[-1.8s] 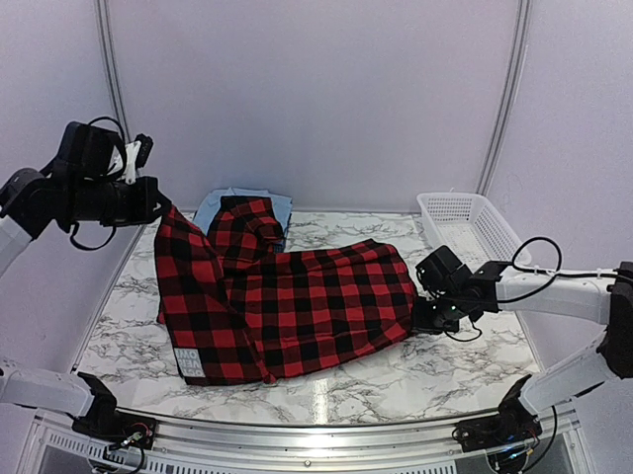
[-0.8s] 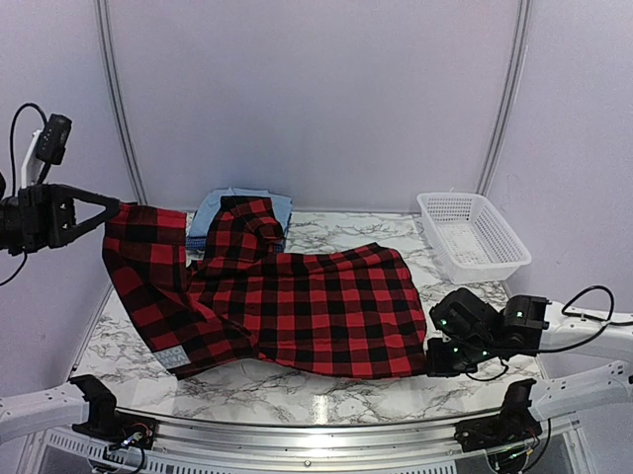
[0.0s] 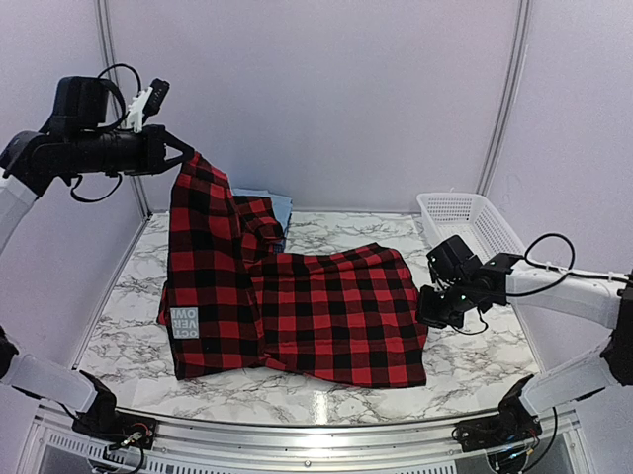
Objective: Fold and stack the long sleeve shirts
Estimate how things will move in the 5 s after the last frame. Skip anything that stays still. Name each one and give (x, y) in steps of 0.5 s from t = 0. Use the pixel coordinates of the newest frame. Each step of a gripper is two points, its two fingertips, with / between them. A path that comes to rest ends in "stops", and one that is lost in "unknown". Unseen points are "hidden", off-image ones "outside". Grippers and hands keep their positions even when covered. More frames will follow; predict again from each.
red and black plaid shirt: (279, 297) (282, 299) (282, 299) (282, 299) (278, 291) (277, 285) (277, 283) (277, 282) (281, 288) (284, 291) (285, 293)
robot's left gripper: (191, 152)/(191, 152) (199, 155)/(199, 155) (200, 156)/(200, 156) (200, 156)/(200, 156) (198, 142)/(198, 142) (202, 134)/(202, 134) (207, 127)/(207, 127) (205, 125)/(205, 125) (216, 161)/(216, 161) (276, 246)/(276, 246) (307, 317)/(317, 320)
robot's right gripper: (419, 318)/(419, 318) (409, 337)/(416, 338) (421, 378)/(427, 379) (420, 381)/(420, 381) (415, 344)/(415, 344) (409, 306)/(409, 306) (408, 303)/(408, 303) (406, 291)/(406, 291) (402, 290)/(415, 292) (381, 280)/(403, 282) (352, 306)/(375, 306)

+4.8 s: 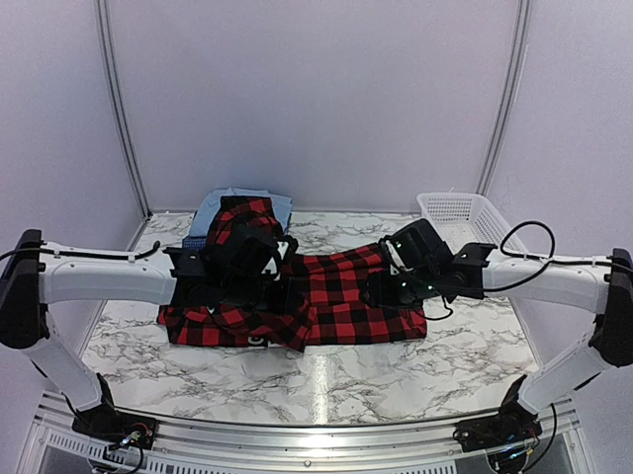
robot's left gripper: (303, 301)/(303, 301) (303, 333)/(318, 338) (269, 310)/(286, 312) (256, 322)/(276, 321) (275, 329)/(280, 328) (293, 380)/(307, 386) (286, 366)/(309, 378) (223, 327)/(248, 327) (189, 321)/(214, 315) (188, 303)/(212, 293) (197, 302)/(216, 286)
robot's right gripper: (360, 296)/(382, 297) (339, 325)/(363, 324) (331, 343)/(356, 343) (338, 337)/(363, 338) (342, 335)/(368, 336) (344, 336)/(369, 337) (334, 366)/(358, 364) (318, 390)/(337, 386) (320, 391)/(320, 391) (336, 370)/(336, 370) (356, 339)/(356, 339)

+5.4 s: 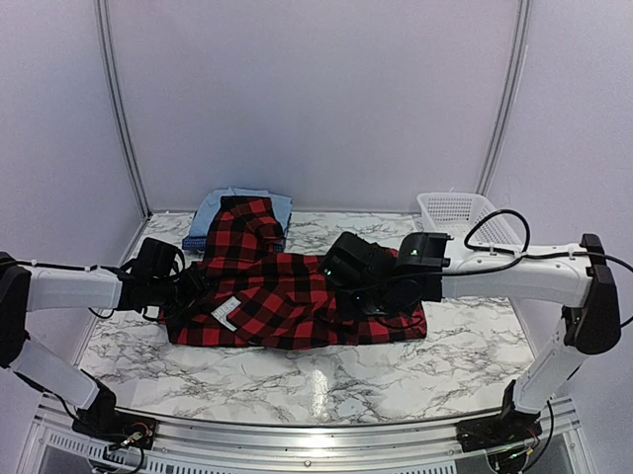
robot's left gripper: (200, 308)/(216, 289) (210, 295)/(210, 294) (206, 290)/(206, 290) (200, 309)/(206, 303) (191, 308)/(199, 301) (192, 306)/(200, 300) (193, 305)/(201, 299) (194, 303)/(202, 297) (198, 308)/(205, 303) (192, 325)/(197, 322) (190, 322)/(195, 319)
robot's right gripper: (353, 299)/(353, 299) (366, 278)/(366, 278) (377, 268)/(377, 268) (378, 294)/(378, 294) (370, 298)/(390, 293) (367, 324)/(378, 323) (367, 322)/(372, 322) (373, 317)/(373, 317) (381, 326)/(381, 326) (388, 324)/(388, 324) (392, 326)/(392, 326)

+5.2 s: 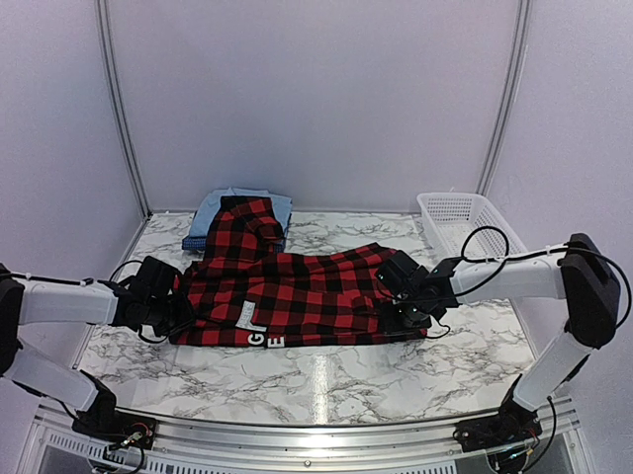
red and black plaid shirt: (287, 291) (287, 291) (287, 291) (286, 295) (282, 305) (279, 313) stops
robot's left gripper: (189, 320)/(194, 317) (187, 307)/(198, 300) (212, 315)/(224, 310) (205, 327)/(215, 321) (191, 340)/(201, 333) (191, 351)/(200, 344) (184, 333)/(199, 323) (238, 257)/(253, 247) (253, 246)/(264, 236) (260, 242)/(265, 236) (263, 241)/(264, 240)
robot's right gripper: (393, 326)/(393, 325) (367, 305)/(395, 302) (362, 315)/(390, 313) (369, 329)/(397, 329) (368, 354)/(396, 356) (375, 359)/(404, 362) (379, 341)/(412, 341) (377, 296)/(411, 297) (373, 288)/(405, 287) (371, 291)/(403, 290) (370, 293)/(402, 292)

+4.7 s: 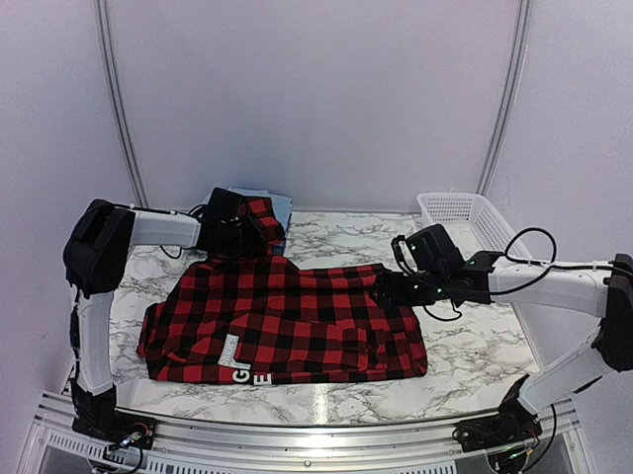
robot's left gripper: (259, 245)/(266, 238) (265, 240)/(265, 240) (287, 258)/(287, 258) (295, 277)/(295, 277) (304, 285)/(304, 285) (308, 293)/(309, 292) (264, 282)/(274, 269) (227, 287)/(239, 266) (216, 272)/(226, 248) (215, 254)/(217, 247) (208, 274)/(221, 255)
robot's right gripper: (371, 293)/(402, 292) (367, 291)/(399, 291) (328, 265)/(353, 271) (313, 267)/(329, 279) (310, 282)/(321, 293) (312, 283)/(314, 285) (336, 280)/(336, 280) (345, 241)/(345, 241) (324, 196)/(324, 196) (305, 194)/(305, 194) (297, 239)/(297, 239)

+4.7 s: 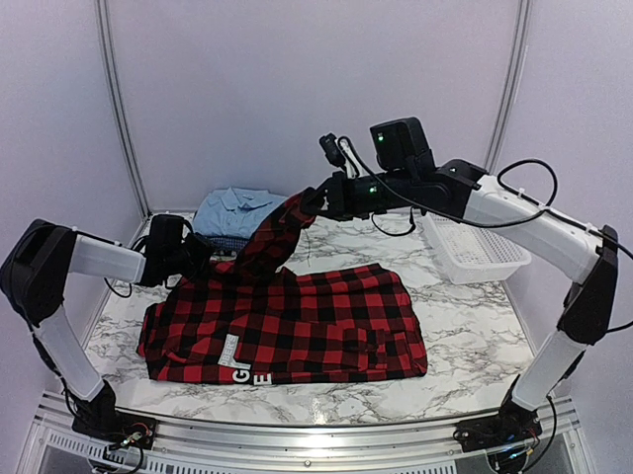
red and black plaid shirt: (283, 317) (283, 322) (283, 325) (283, 325) (283, 326) stops
robot's left gripper: (212, 262)/(219, 245) (217, 270)/(230, 256) (250, 255)/(256, 252) (253, 265)/(259, 263) (257, 269)/(257, 269) (250, 310)/(250, 310) (240, 330)/(240, 330) (241, 331)/(241, 331) (242, 333)/(242, 333) (232, 266)/(233, 266) (204, 288)/(204, 288)
robot's right gripper: (301, 207)/(301, 207) (290, 236)/(290, 236) (272, 254)/(272, 254) (265, 251)/(265, 251) (266, 256)/(271, 256) (342, 222)/(358, 225) (371, 250)/(381, 250) (371, 258)/(381, 257) (375, 265)/(376, 265) (378, 255)/(378, 255) (386, 247)/(386, 247)

